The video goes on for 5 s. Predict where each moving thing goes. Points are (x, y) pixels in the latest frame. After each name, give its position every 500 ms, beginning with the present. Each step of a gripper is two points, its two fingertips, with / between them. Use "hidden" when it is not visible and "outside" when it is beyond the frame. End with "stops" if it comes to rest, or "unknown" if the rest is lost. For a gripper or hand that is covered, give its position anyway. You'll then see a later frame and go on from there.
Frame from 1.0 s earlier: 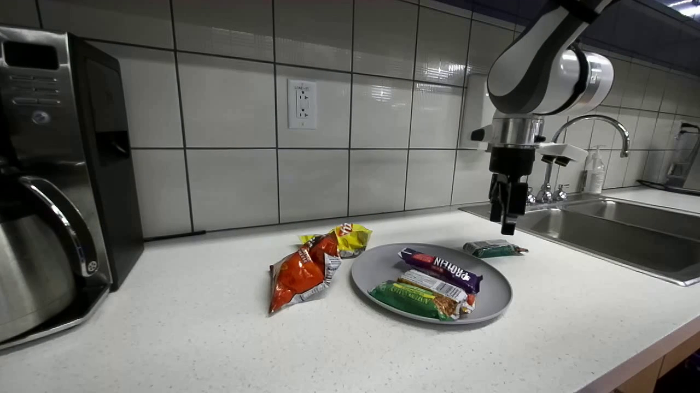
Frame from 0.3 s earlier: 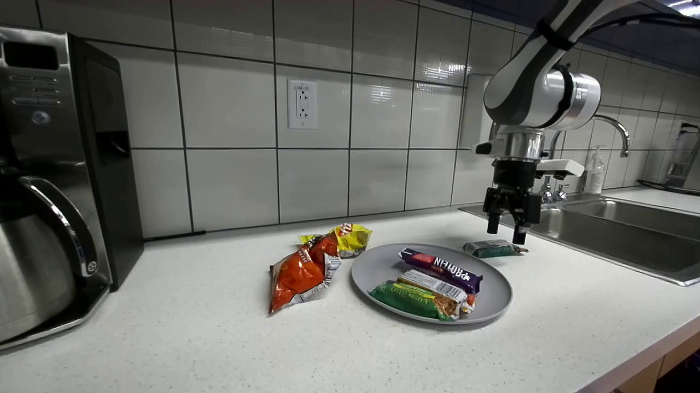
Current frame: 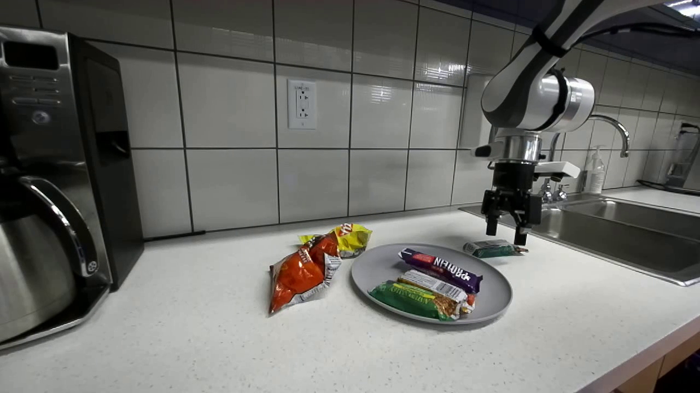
dark green snack bar: (493, 249) (493, 249) (493, 249) (493, 249) (493, 249) (489, 246) (476, 230) (459, 225) (440, 229) (432, 245) (435, 255)
gripper: (491, 236)/(520, 246) (488, 237)/(516, 246) (482, 239)/(510, 248) (480, 240)/(507, 250) (483, 244)/(501, 252) (484, 245)/(495, 250) (471, 230)/(479, 235) (457, 223)/(462, 228) (438, 228)/(441, 234) (429, 243)/(433, 249) (433, 254)/(438, 263)

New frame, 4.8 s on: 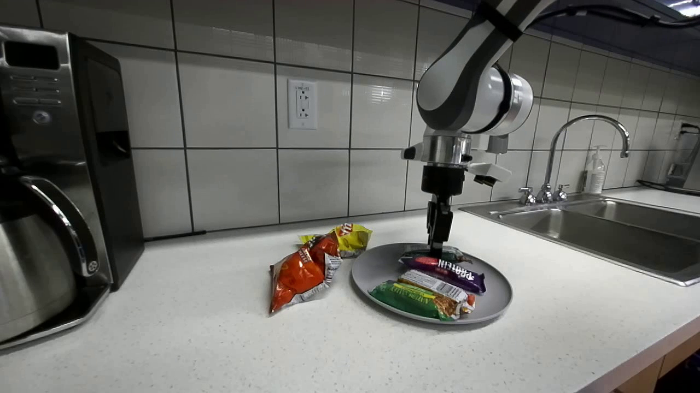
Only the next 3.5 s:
gripper: (432, 253)/(435, 260) (431, 245)/(439, 258) (433, 222)/(434, 236) (443, 210)/(438, 224) (450, 210)/(434, 226) (463, 207)/(437, 225) (496, 205)/(466, 225) (533, 210)/(501, 230)

